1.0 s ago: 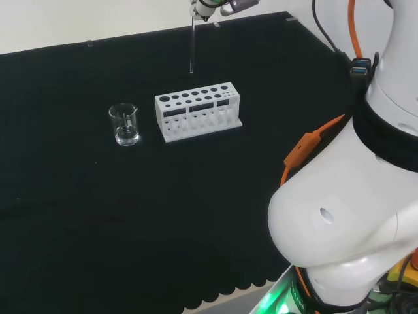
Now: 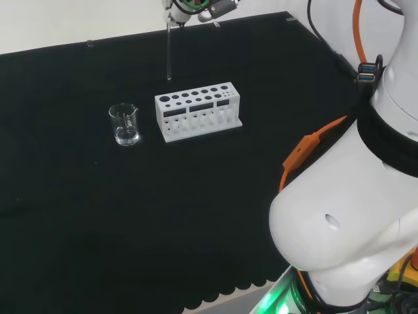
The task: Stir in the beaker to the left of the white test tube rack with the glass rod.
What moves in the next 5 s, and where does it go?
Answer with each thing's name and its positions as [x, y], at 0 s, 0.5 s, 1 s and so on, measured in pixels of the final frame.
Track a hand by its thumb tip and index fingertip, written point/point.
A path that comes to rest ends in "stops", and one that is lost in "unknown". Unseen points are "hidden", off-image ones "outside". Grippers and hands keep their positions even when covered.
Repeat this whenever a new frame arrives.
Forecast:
clear glass rod: [169, 41] [142, 52] [123, 62] [118, 63] [116, 71] [125, 78] [128, 87] [122, 92] [123, 91] [122, 93] [120, 96]
five-fingered robot hand: [170, 21]/[168, 13] [143, 30]/[141, 21] [122, 39]/[120, 27] [117, 40]/[114, 28] [115, 47]/[112, 35] [124, 56]/[121, 44] [127, 68]/[124, 58] [121, 73]/[118, 62] [122, 70]/[118, 60] [121, 73]/[117, 63] [119, 75]/[115, 65]

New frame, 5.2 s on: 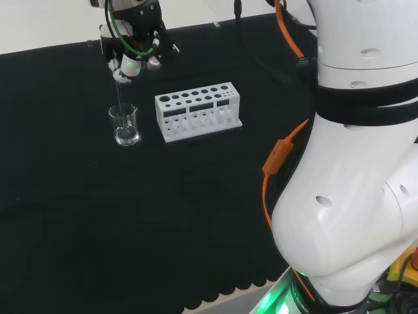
clear glass rod: [120, 97] [125, 93] [131, 90] [128, 92] [123, 91] [127, 89] [127, 95] [114, 93] [118, 88] [123, 92] [119, 96]
five-fingered robot hand: [118, 77]/[115, 66] [126, 73]/[122, 63] [133, 69]/[129, 60] [129, 72]/[125, 63] [123, 71]/[119, 61] [128, 68]/[125, 58] [126, 74]/[123, 64] [113, 72]/[109, 62] [116, 67]/[112, 57] [123, 72]/[119, 62] [117, 76]/[113, 66]

